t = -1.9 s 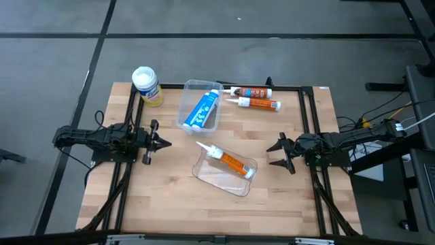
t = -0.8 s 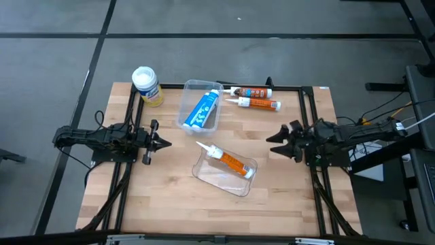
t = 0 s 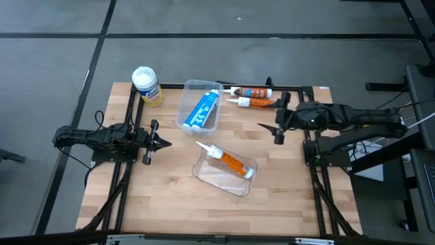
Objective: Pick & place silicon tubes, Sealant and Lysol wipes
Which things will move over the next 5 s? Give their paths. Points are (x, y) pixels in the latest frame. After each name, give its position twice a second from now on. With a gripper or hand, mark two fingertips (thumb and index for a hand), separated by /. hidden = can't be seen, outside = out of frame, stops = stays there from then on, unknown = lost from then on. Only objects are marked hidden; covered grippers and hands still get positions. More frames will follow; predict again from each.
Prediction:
orange silicone tube: (256, 103) (256, 103) (256, 103) (256, 103) (256, 103) (256, 103) (256, 104) (256, 104) (255, 105) (255, 108) (257, 114)
hand on the right: outside outside outside outside outside (295, 244)/(298, 236) (288, 242)/(290, 232) (285, 239)/(288, 226) (282, 237)/(284, 224) (281, 238)/(283, 226) outside
robot's right gripper: (259, 124)/(262, 108) (253, 109)/(258, 95) (253, 101)/(258, 88) (258, 104)/(261, 91) (258, 99)/(262, 86) (260, 97)/(265, 86) (262, 110)/(263, 98) (261, 110)/(263, 98) (259, 115)/(260, 104) (257, 116)/(259, 109) (258, 122)/(263, 117)

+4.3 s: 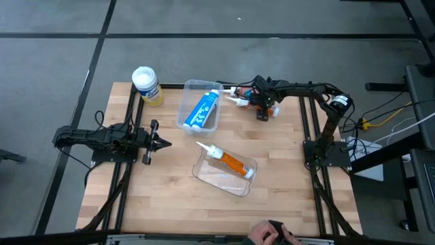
orange silicone tube: (255, 106) (256, 112) (264, 120) (264, 120) (258, 112) (254, 106) (250, 112) (245, 127) (235, 135) (222, 147) (217, 160)
robot's right gripper: (258, 116)/(259, 107) (258, 119)/(261, 113) (263, 129)/(268, 124) (262, 131)/(267, 129) (255, 121)/(259, 119) (250, 117)/(254, 113) (247, 122)/(249, 116) (246, 139)/(246, 132) (239, 147)/(239, 139) (224, 160)/(226, 152) (223, 175)/(225, 166)

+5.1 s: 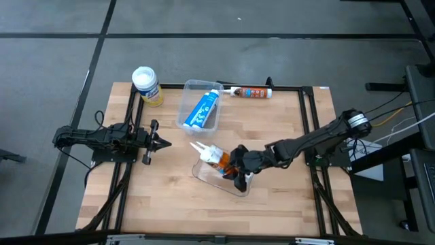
orange silicone tube: (217, 162) (218, 169) (220, 174) (221, 176) (221, 178) stops
hand on the left: outside outside outside outside outside outside outside outside outside (274, 243)/(277, 239) (280, 235)/(281, 229)
hand on the right: outside outside outside outside outside outside outside outside outside (281, 239)/(284, 230) (281, 227)/(284, 218)
robot's right gripper: (223, 177)/(225, 168) (224, 181)/(226, 172) (226, 184)/(228, 176) (227, 184)/(230, 175) (222, 185)/(226, 172) (221, 172)/(225, 159) (233, 147)/(237, 134) (238, 125)/(241, 111) (243, 109)/(247, 95) (247, 98)/(251, 85) (250, 98)/(253, 86)

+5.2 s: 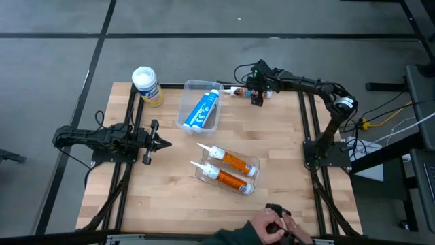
orange silicone tube: (248, 93) (248, 93) (248, 95) (246, 99) (243, 105) (240, 111) (238, 113) (237, 113) (239, 111) (240, 100) (238, 85)
hand on the left: (283, 231)/(283, 225) (280, 223)/(281, 218) (275, 220)/(276, 216) (270, 224)/(270, 220) (262, 234)/(263, 229) (257, 241)/(260, 238) outside outside outside (271, 244)/(275, 242) (279, 244)/(283, 241)
robot's right gripper: (251, 97)/(254, 84) (252, 98)/(254, 86) (250, 103)/(253, 92) (248, 109)/(252, 99) (245, 117)/(251, 109) (244, 126)/(250, 117) (246, 130)/(252, 121) (247, 129)/(251, 122) (247, 127)/(252, 122) (242, 113)/(248, 110) (240, 99)/(246, 97)

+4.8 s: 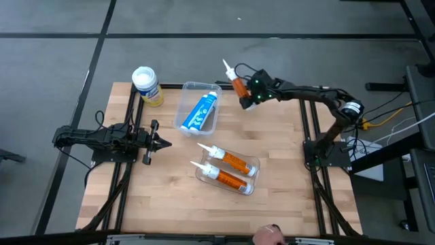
orange silicone tube: (239, 86) (237, 84) (235, 90) (234, 110) (232, 130) (232, 133) (226, 145) (222, 151) (222, 162) (225, 169) (226, 169)
robot's right gripper: (240, 103)/(246, 101) (240, 98)/(245, 94) (241, 110)/(245, 105) (241, 131)/(243, 123) (242, 146)/(242, 138) (243, 149)/(244, 140) (237, 161)/(239, 153) (235, 167)/(236, 158) (236, 177)/(237, 169) (238, 184)/(239, 176) (240, 185)/(241, 178)

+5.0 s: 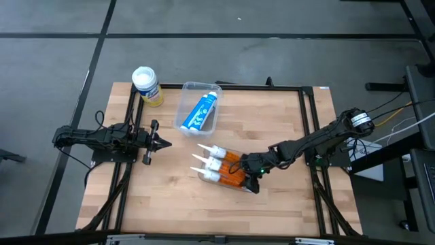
robot's right gripper: (240, 185)/(241, 178) (241, 186)/(243, 174) (241, 185)/(244, 172) (240, 181)/(241, 166) (242, 176)/(243, 161) (242, 167)/(243, 151) (246, 164)/(248, 149) (260, 165)/(257, 151) (272, 168)/(264, 153) (273, 163)/(268, 146) (273, 161)/(270, 144)

